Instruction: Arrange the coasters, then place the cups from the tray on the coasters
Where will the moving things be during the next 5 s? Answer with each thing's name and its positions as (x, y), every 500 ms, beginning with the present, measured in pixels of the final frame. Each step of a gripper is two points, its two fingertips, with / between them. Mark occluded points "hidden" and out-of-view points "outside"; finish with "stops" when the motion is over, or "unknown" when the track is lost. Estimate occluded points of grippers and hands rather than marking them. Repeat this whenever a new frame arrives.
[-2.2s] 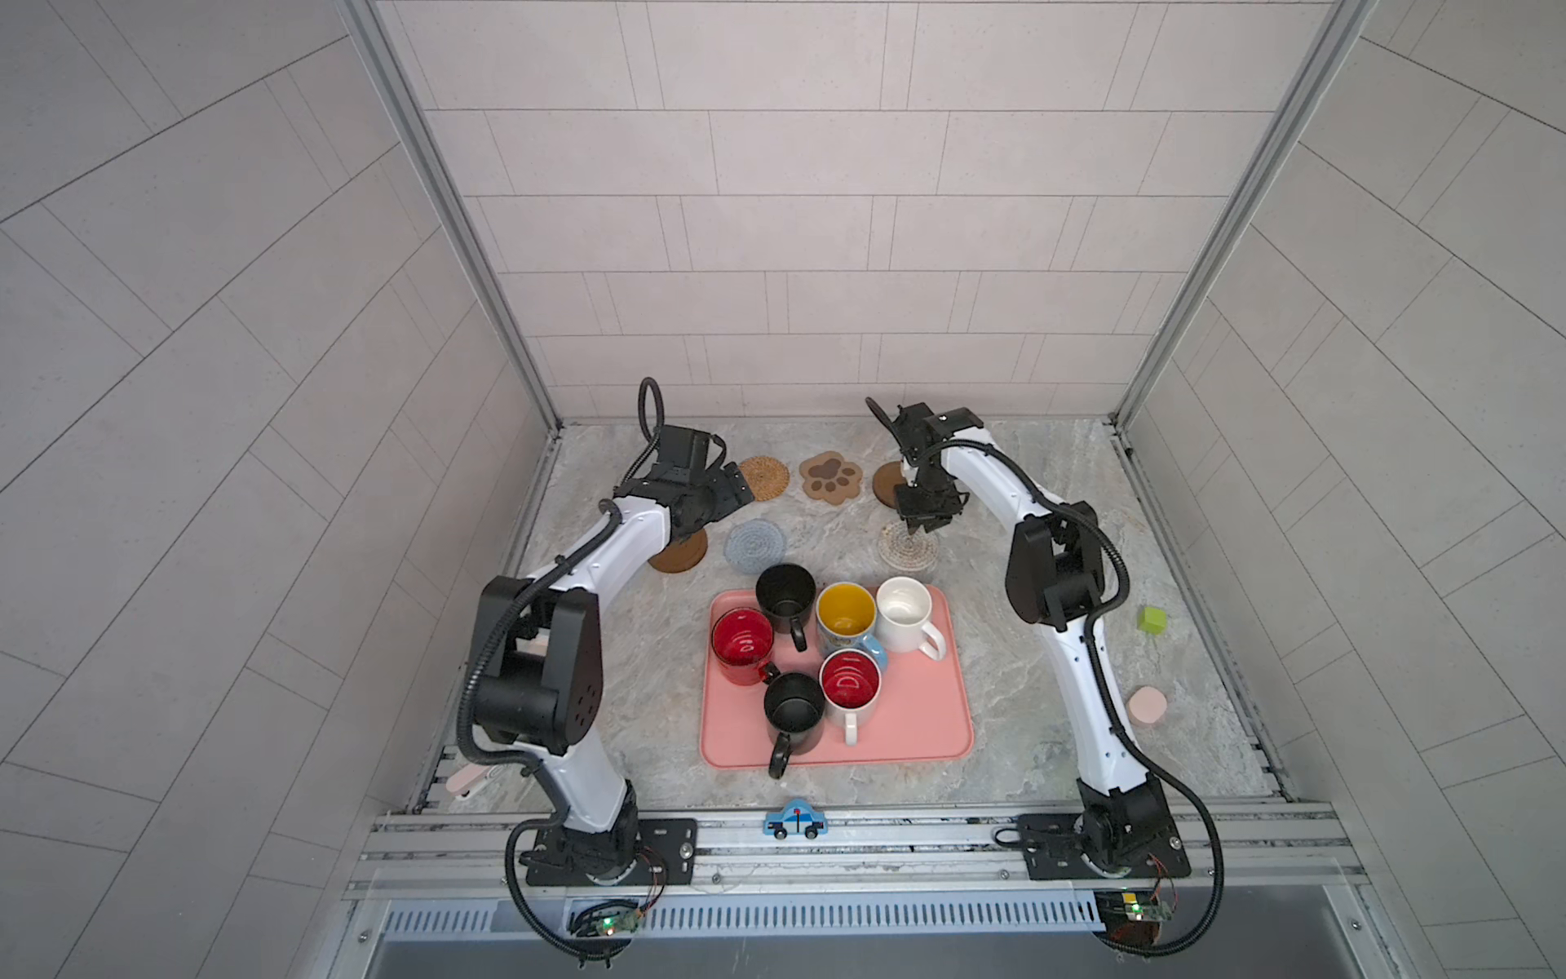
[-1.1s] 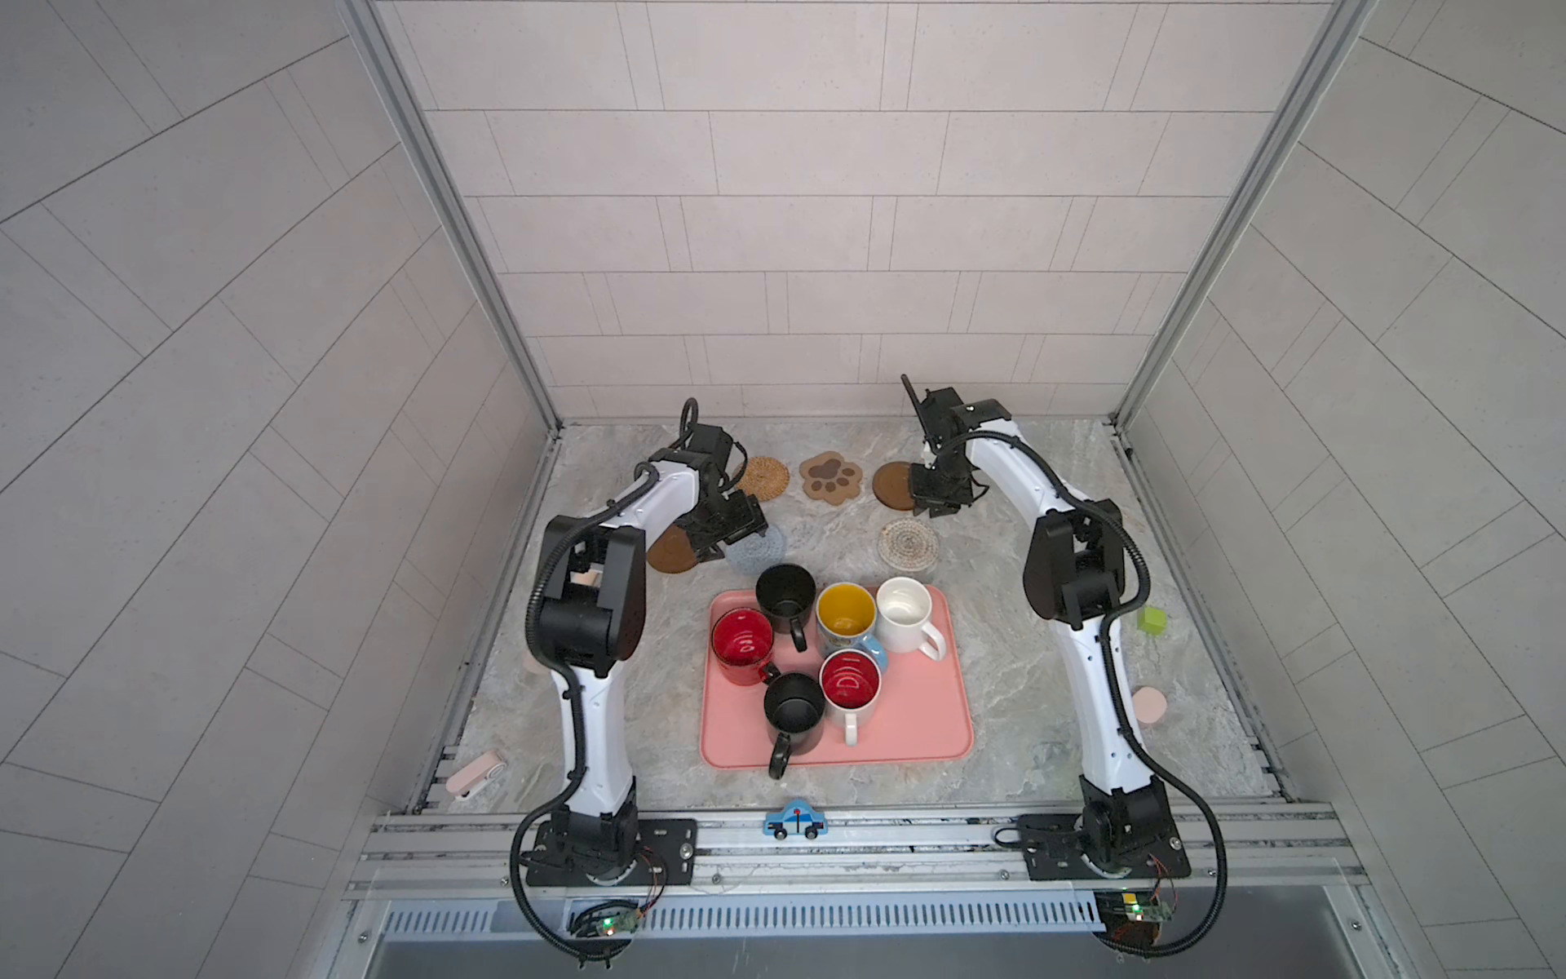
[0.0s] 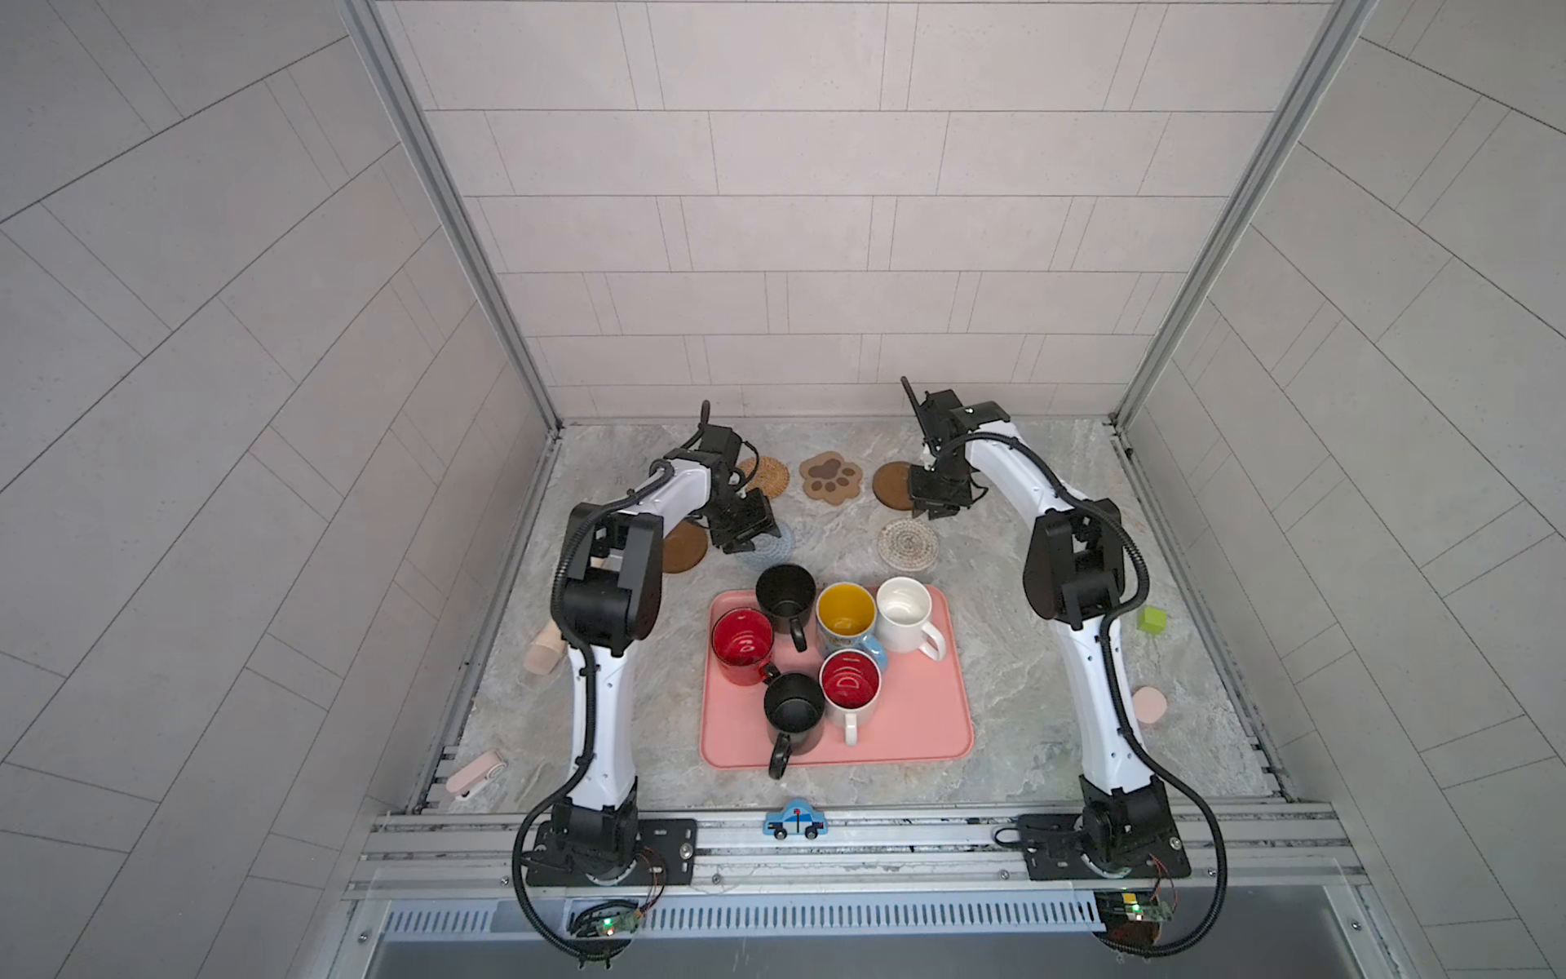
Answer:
light blue round coaster: (766, 543) (792, 540) (817, 538) (827, 538) stops
left gripper: (744, 546)/(778, 531) (770, 543)/(804, 528) (795, 538)/(830, 529) (805, 541)/(839, 531) (811, 541)/(845, 531) (805, 525)/(838, 513) (788, 485)/(816, 469) (718, 486)/(749, 468) (670, 509)/(704, 492) (682, 521)/(716, 507) (697, 530)/(732, 518)

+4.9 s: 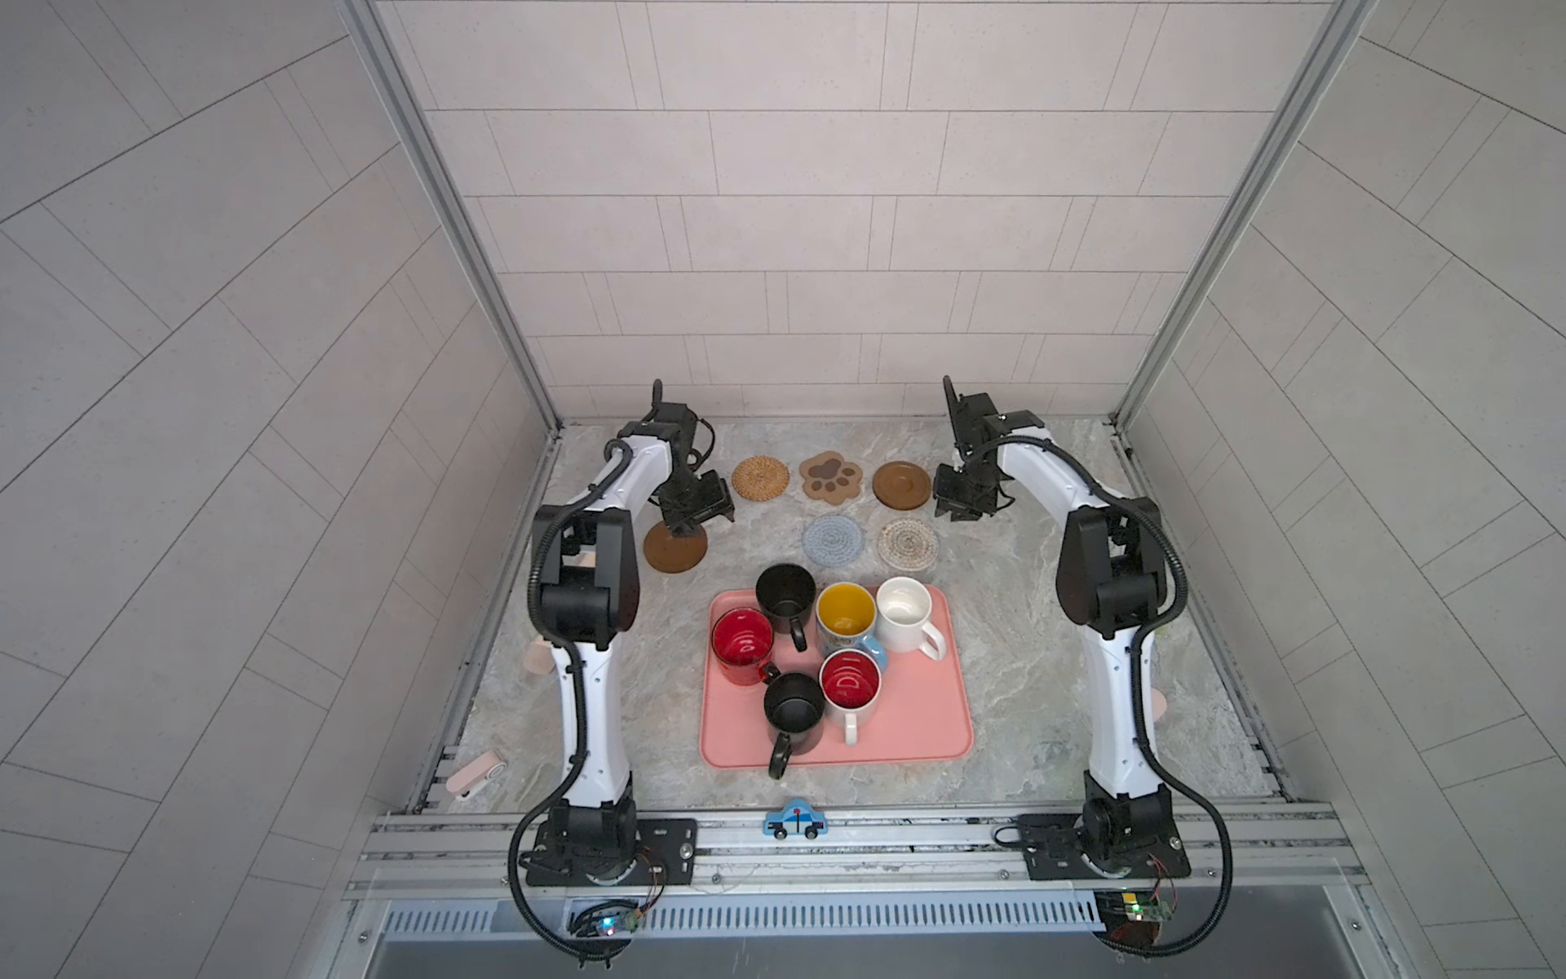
dark brown round coaster: (675, 546) (675, 546) (679, 546) (707, 548) (729, 548) (743, 545) (751, 543) stops
left gripper: (697, 529)/(732, 516) (697, 536)/(732, 524) (701, 538)/(735, 526) (729, 540)/(763, 530) (751, 538)/(785, 528) (763, 534)/(798, 524) (771, 531)/(807, 519) (746, 515)/(780, 500) (721, 511)/(753, 494) (715, 527)/(746, 510) (721, 533)/(752, 515)

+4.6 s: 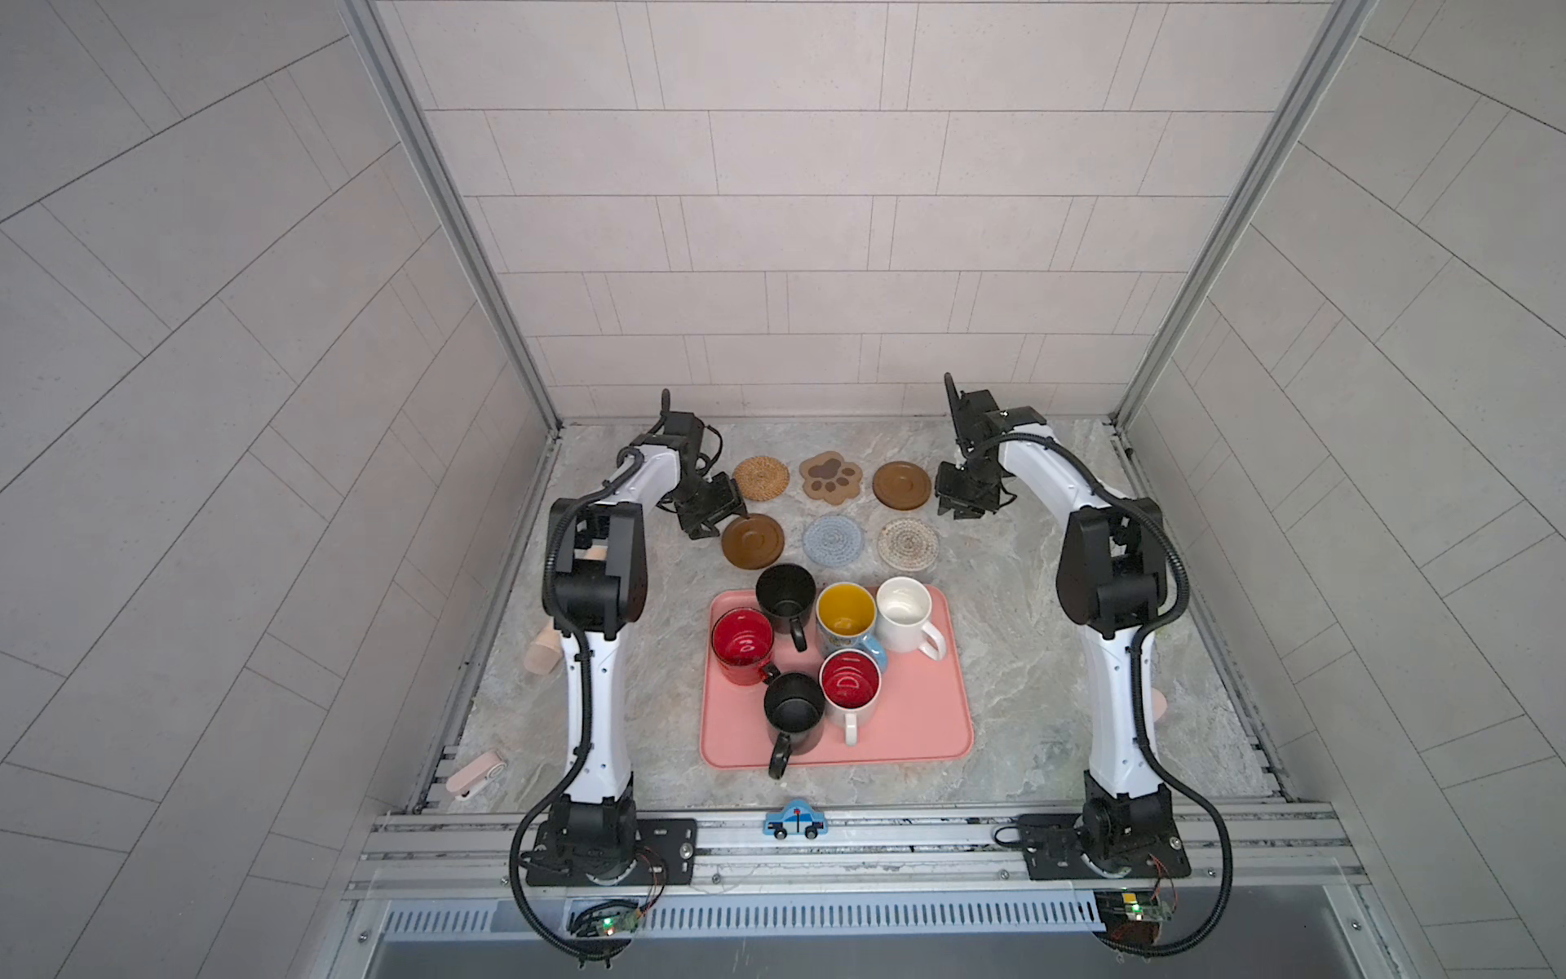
left gripper: (717, 531)/(746, 514) (723, 533)/(754, 516) (722, 510)/(754, 493) (762, 515)/(796, 503) (741, 531)/(778, 517) (739, 536)/(775, 524) (736, 538)/(773, 526) (736, 538)/(773, 526) (736, 538)/(773, 526) (734, 538)/(771, 525) (740, 524)/(776, 509)

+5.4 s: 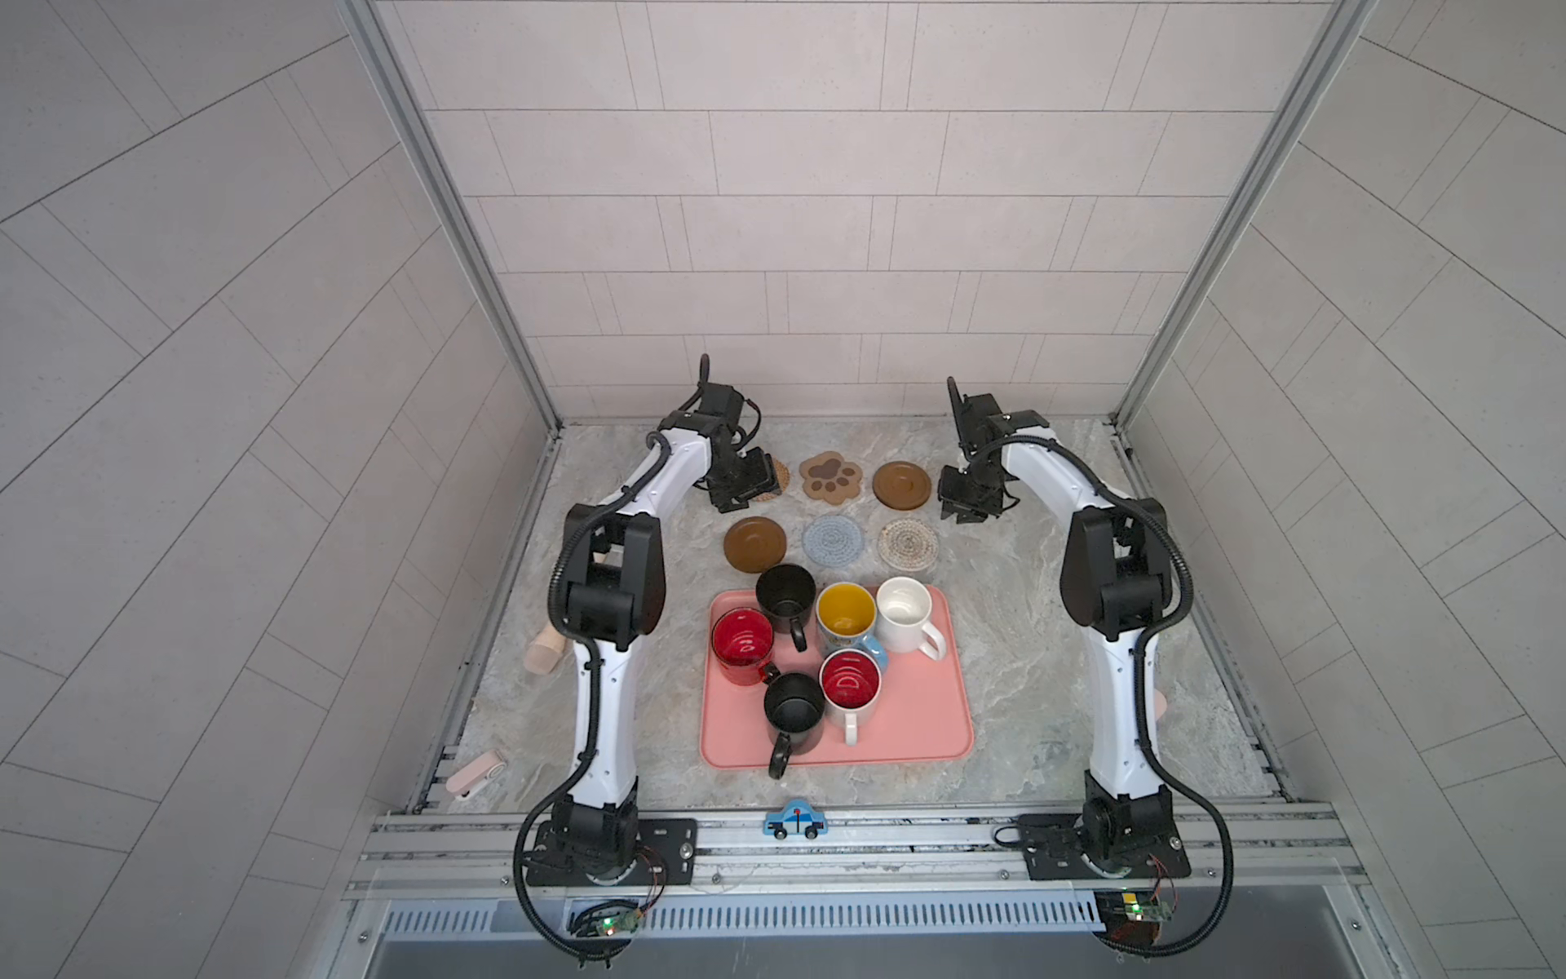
left gripper: (746, 502)/(778, 485) (751, 480)/(783, 463) (743, 476)/(774, 460) (729, 472)/(753, 456) (717, 518)/(738, 498) (708, 554)/(727, 531) (704, 568)/(723, 543) (700, 575)/(720, 548) (694, 580)/(714, 555) (690, 586)/(709, 562) (688, 593)/(708, 568)
right gripper: (940, 516)/(964, 521) (937, 516)/(962, 521) (929, 510)/(953, 515) (932, 493)/(952, 500) (953, 535)/(967, 550) (964, 572)/(973, 594) (952, 596)/(964, 620) (939, 609)/(954, 633) (933, 619)/(947, 643) (926, 627)/(941, 652) (921, 629)/(936, 653)

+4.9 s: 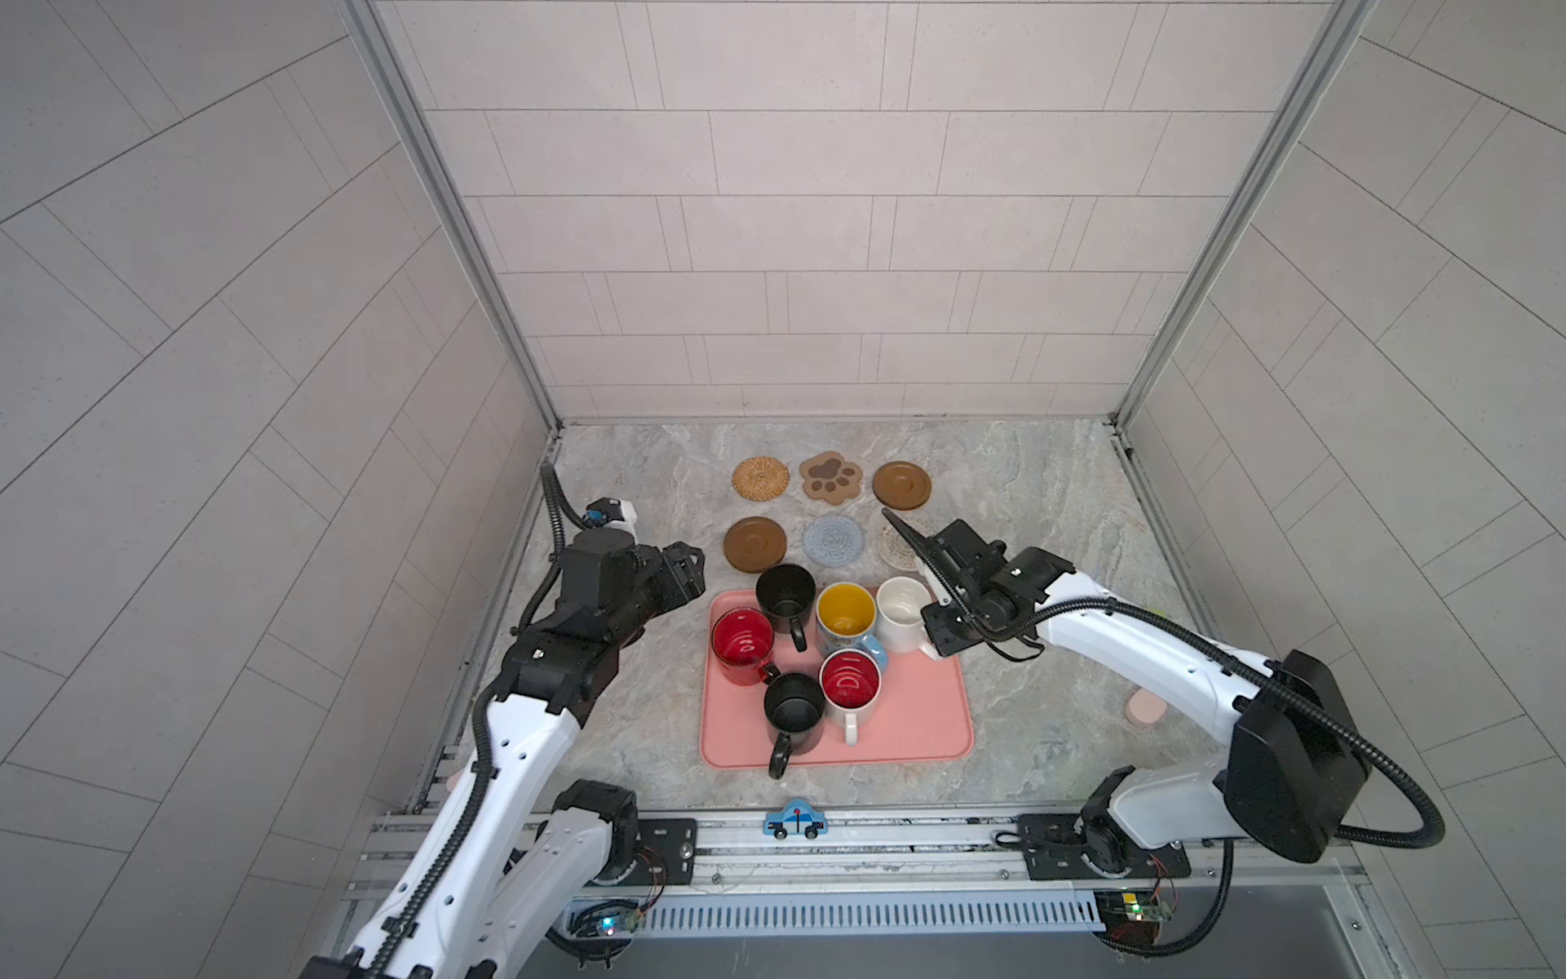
all-white mug: (905, 614) (905, 614) (905, 614) (905, 614) (905, 614) (906, 612) (908, 607) (906, 586) (903, 536) (909, 499) (914, 474)
right gripper: (923, 629)/(937, 653) (915, 631)/(930, 653) (912, 633)/(926, 655) (909, 635)/(925, 656) (909, 636)/(922, 652) (911, 634)/(921, 646) (913, 629)/(923, 641) (911, 609)/(921, 622) (908, 557)/(918, 569) (916, 511)/(925, 523) (923, 482)/(933, 494)

